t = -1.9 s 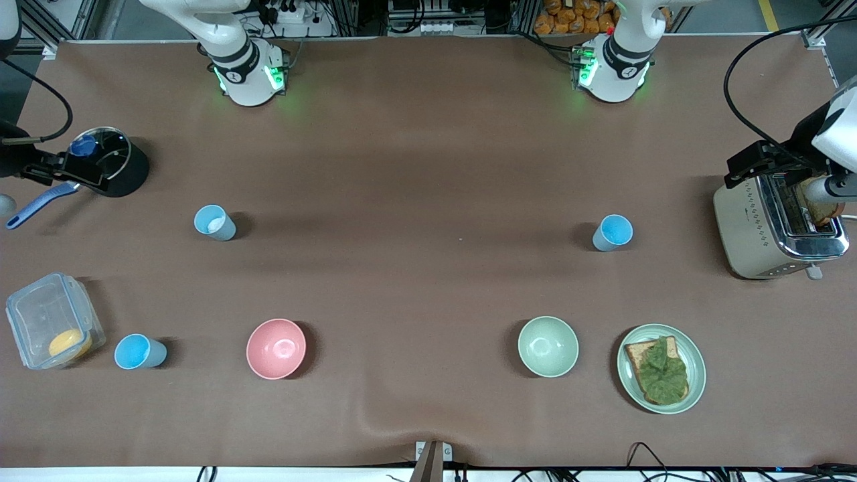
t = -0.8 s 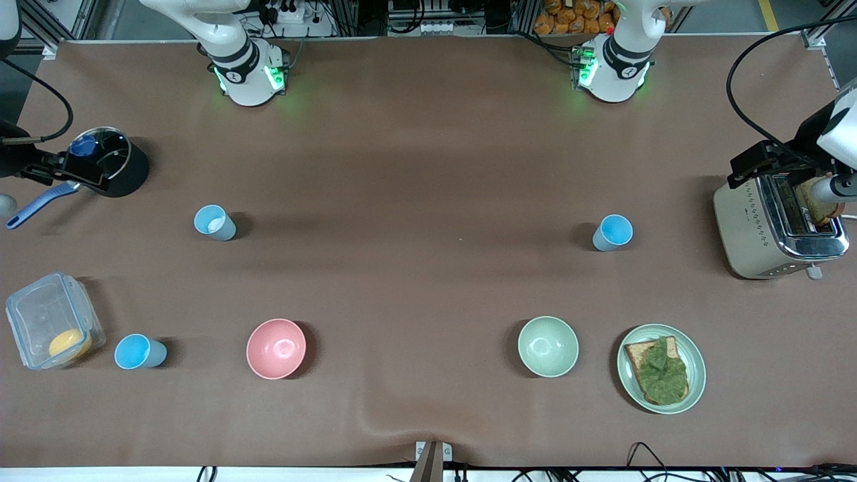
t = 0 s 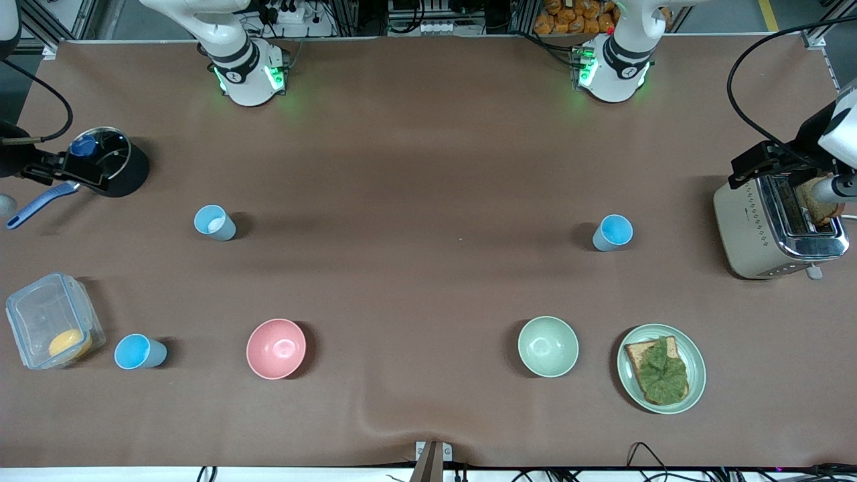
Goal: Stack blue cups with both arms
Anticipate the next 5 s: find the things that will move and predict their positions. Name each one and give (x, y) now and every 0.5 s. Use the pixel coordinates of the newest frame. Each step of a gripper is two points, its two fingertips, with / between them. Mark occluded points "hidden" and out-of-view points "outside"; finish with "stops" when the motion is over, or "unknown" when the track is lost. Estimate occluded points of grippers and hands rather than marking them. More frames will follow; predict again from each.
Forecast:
robot's right gripper: (54, 180)/(105, 186) (54, 180)/(105, 186) (54, 180)/(105, 186) (54, 180)/(105, 185) (55, 180)/(106, 185) (55, 180)/(105, 185) (53, 181)/(103, 187) (80, 213)/(125, 215) (132, 232)/(170, 233) (161, 227)/(195, 228) (173, 224)/(203, 224)

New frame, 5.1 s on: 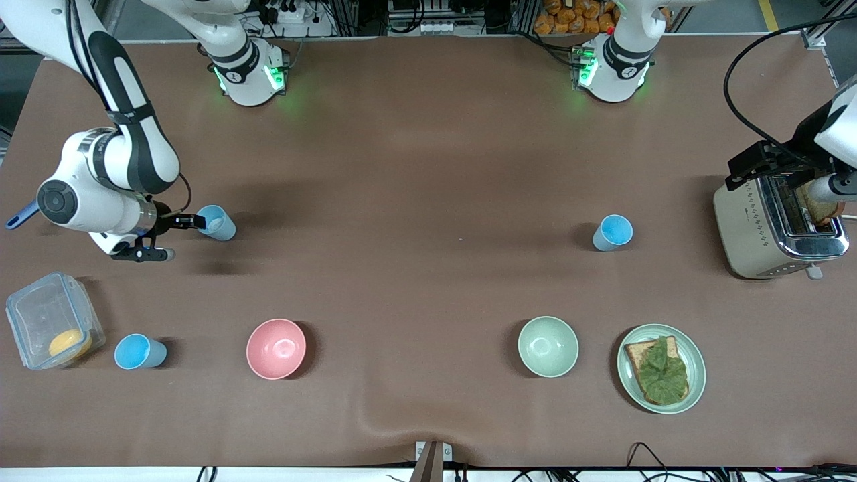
pale blue cup: (216, 222) (222, 222) (233, 221) (326, 221) (423, 224) (456, 223) stops
robot's left gripper: (731, 186)/(787, 184) (731, 186)/(787, 184) (731, 186)/(787, 184) (733, 186)/(789, 184) (734, 186)/(790, 184) (735, 186)/(790, 184) (735, 186)/(791, 184) (733, 186)/(789, 184) (729, 190)/(785, 189) (699, 217)/(751, 217) (650, 227)/(693, 229)
robot's right gripper: (176, 224)/(202, 224) (195, 223)/(200, 223) (215, 219)/(216, 219) (313, 217)/(314, 217) (408, 219)/(408, 219) (445, 216)/(446, 216) (437, 219)/(455, 223) (355, 231)/(392, 245) (258, 251)/(297, 261) (159, 242)/(204, 245) (80, 181)/(128, 187)

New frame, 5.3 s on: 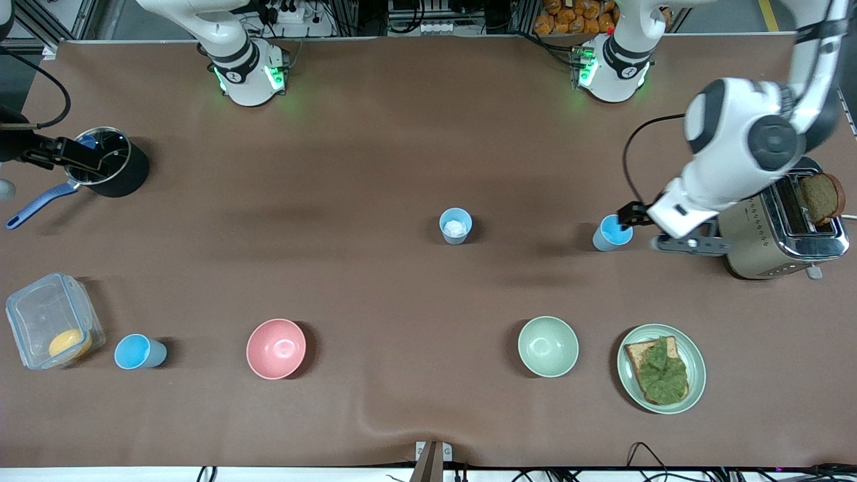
bright blue cup: (612, 233) (612, 233) (612, 233) (612, 233) (593, 230) (536, 219) (461, 207) (455, 215) stops
robot's left gripper: (624, 227)/(666, 230) (586, 227)/(622, 228) (578, 233)/(613, 233) (592, 233)/(603, 233) (604, 237)/(606, 237) (518, 205)/(519, 205) (438, 189)/(439, 190) (445, 202)/(446, 202) (444, 202)/(446, 202) (443, 208)/(459, 210) (479, 231)/(519, 233)

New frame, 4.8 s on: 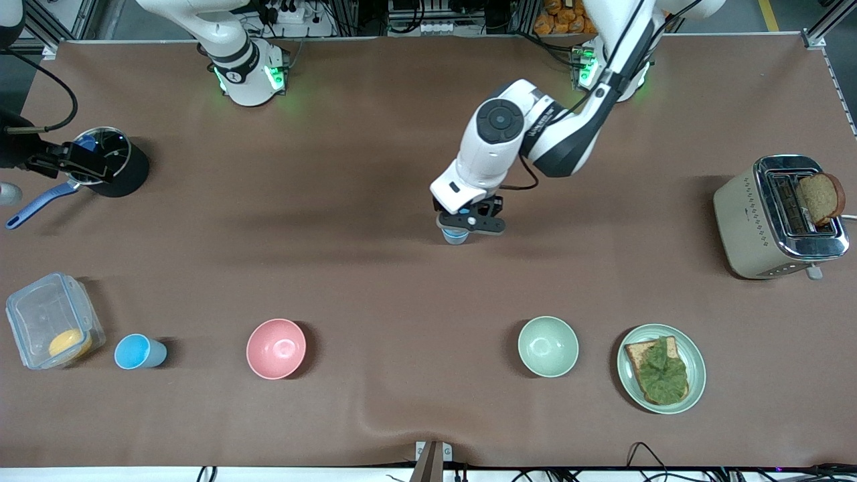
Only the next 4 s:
robot's left gripper: (448, 216)/(474, 219) (587, 236)/(633, 236) (720, 174)/(771, 170) (732, 157)/(783, 148) (749, 199)/(801, 189) (754, 205)/(807, 196) (752, 205)/(804, 195) stops

